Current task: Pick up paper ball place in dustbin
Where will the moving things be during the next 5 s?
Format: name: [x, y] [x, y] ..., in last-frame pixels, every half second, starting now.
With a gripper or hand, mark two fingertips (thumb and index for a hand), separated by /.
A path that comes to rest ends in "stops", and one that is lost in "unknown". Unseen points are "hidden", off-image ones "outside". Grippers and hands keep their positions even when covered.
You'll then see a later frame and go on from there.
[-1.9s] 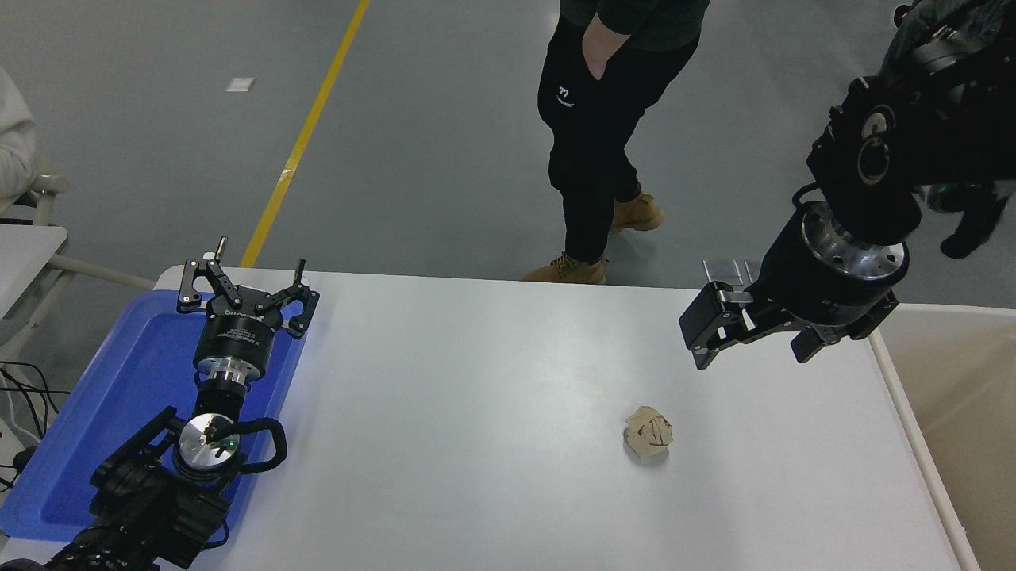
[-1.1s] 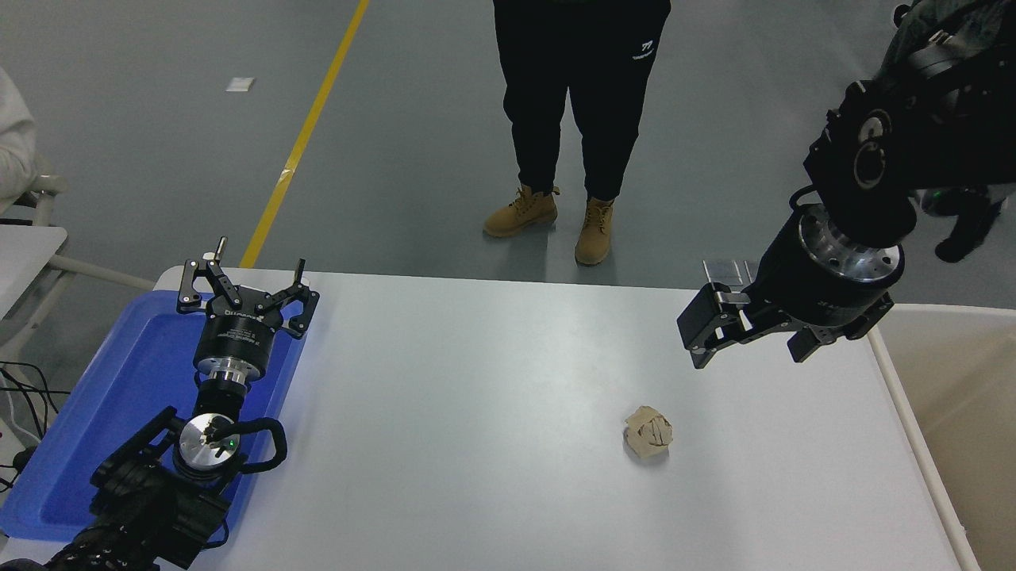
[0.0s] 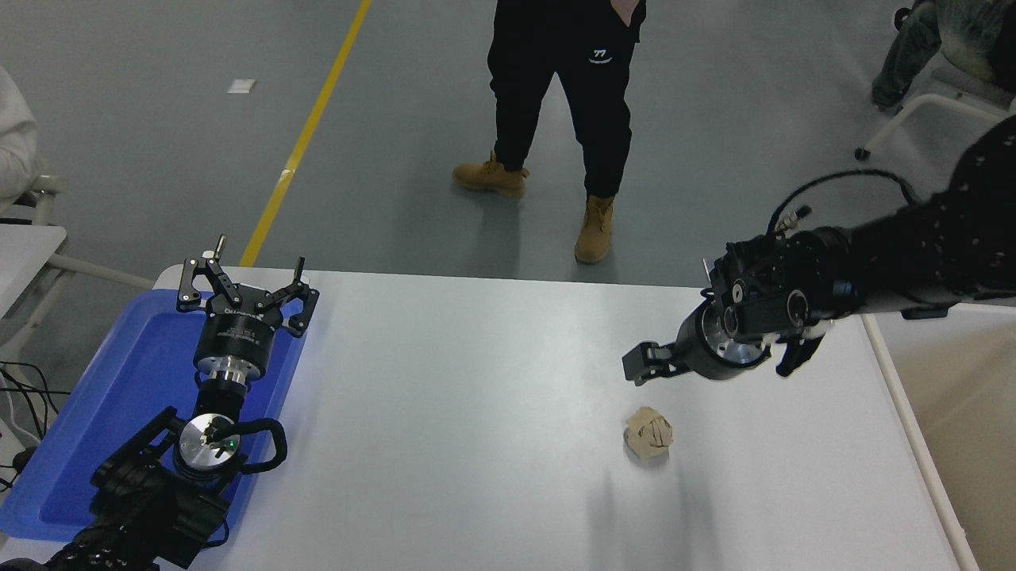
crumpled brown paper ball: [648, 433] [648, 433] [648, 433] [651, 430] [655, 424] [643, 404] [669, 366] [707, 329] [770, 269] [836, 253] [957, 283]
robot's right gripper: [645, 380]/[712, 375] [631, 398]/[693, 396] [628, 419]/[688, 422] [638, 428]/[695, 432] [661, 430]/[661, 430] [642, 414]/[642, 414] [664, 379]/[664, 379] [712, 332]/[712, 332] [767, 278]/[767, 278] [837, 266]/[837, 266] [970, 287]/[970, 287]

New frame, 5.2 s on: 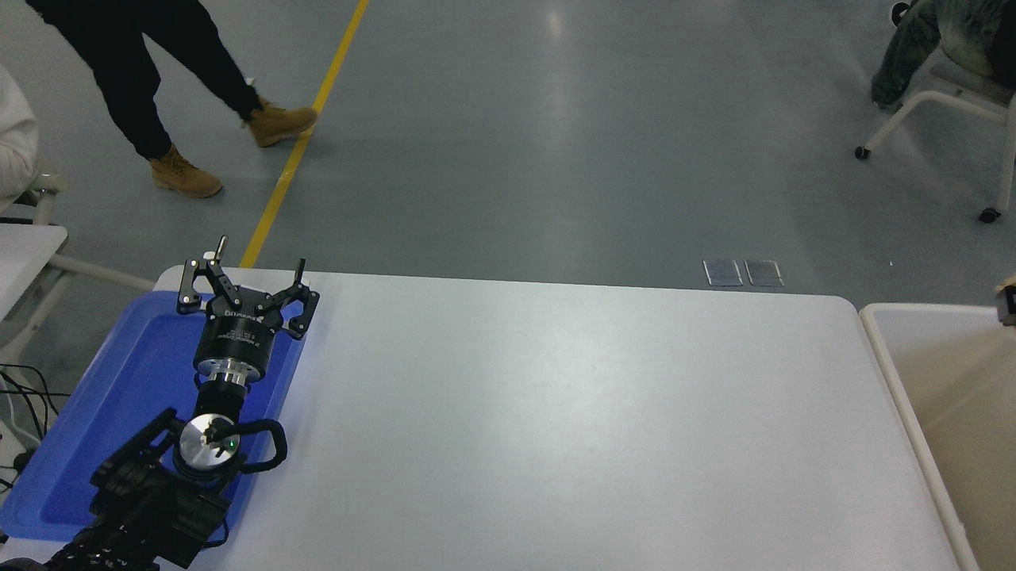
crumpled brown paper ball: [1014, 298] hidden hidden [1007, 413] [995, 435] hidden hidden hidden hidden hidden hidden
human hand on the left: outside outside outside outside [411, 16]/[405, 25] [450, 45]/[442, 57] [484, 69]/[476, 83] [537, 70]/[530, 86] [552, 63]/[542, 73] [568, 35]/[556, 40] [589, 4]/[576, 11]
human hand on the right: outside outside outside outside outside [633, 14]/[638, 27] [654, 19]/[658, 28] [670, 63]/[674, 78] [714, 82]/[717, 103] [738, 70]/[738, 94] outside
robot's right gripper: outside outside outside [1013, 420]/[1013, 420] [968, 438]/outside [963, 429]/outside [931, 369]/[1003, 394] [872, 282]/[912, 326] [800, 234]/[796, 291] [739, 225]/[703, 279] [715, 236]/[667, 281]

